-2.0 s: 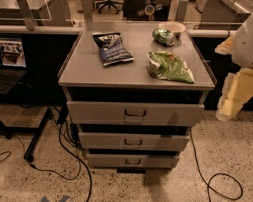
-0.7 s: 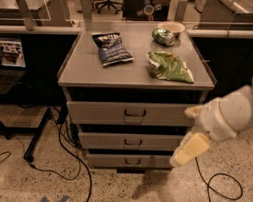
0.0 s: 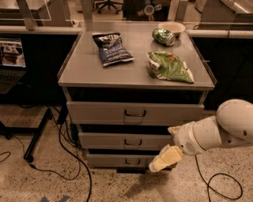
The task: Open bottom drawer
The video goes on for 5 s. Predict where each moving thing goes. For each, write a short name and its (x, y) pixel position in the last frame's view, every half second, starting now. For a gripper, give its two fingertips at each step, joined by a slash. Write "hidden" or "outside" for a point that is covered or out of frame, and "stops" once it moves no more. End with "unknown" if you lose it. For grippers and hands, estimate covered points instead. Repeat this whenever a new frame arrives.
white robot gripper with yellow fingers: (152, 168)/(169, 130) (152, 160)/(162, 137) (151, 158)/(158, 144) (150, 160)/(154, 151) (149, 161)/(150, 159) (141, 180)/(142, 177) (137, 180)/(138, 177) (138, 177)/(139, 175) (138, 175)/(140, 172) (148, 169)/(149, 167) (151, 168)/(153, 165)

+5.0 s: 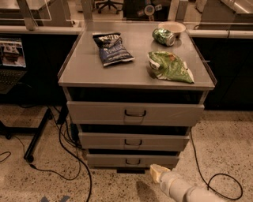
white robot gripper with yellow fingers: (151, 168)/(153, 165) (156, 166)/(158, 164) (162, 166)/(164, 164) (165, 167)/(167, 166) (163, 167)/(165, 165) (160, 163)/(162, 161) (159, 161)/(161, 159) (160, 160)/(162, 158) (161, 159)/(162, 158) (161, 157)/(163, 156) (161, 155)/(163, 154)

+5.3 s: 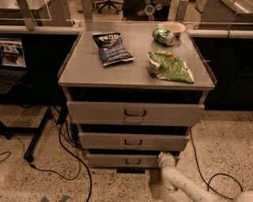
gray drawer with black handle: (133, 159) (133, 159) (133, 161) (133, 161) (133, 162) (133, 166) (133, 168) (133, 170) (133, 172) (133, 175) (133, 179)
white robot gripper with yellow fingers: (161, 154)/(163, 153) (160, 155)/(162, 154) (160, 158)/(162, 157) (160, 158)/(162, 157) (161, 160)/(162, 159) (161, 166)/(163, 165) (161, 168)/(163, 167) (162, 173)/(164, 171) (163, 177)/(165, 176) (164, 183)/(166, 181) (166, 189)/(168, 188)

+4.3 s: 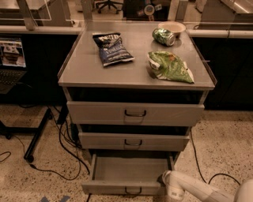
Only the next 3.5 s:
gray drawer with black handle: (133, 174) (133, 178) (133, 180) stops
white robot gripper with yellow fingers: (163, 180)/(165, 179) (165, 187)/(167, 186) (167, 187)/(169, 185) (171, 180)/(173, 178) (177, 166)/(179, 165) (177, 165)/(179, 164) (173, 161)/(180, 171) (169, 157)/(180, 178)

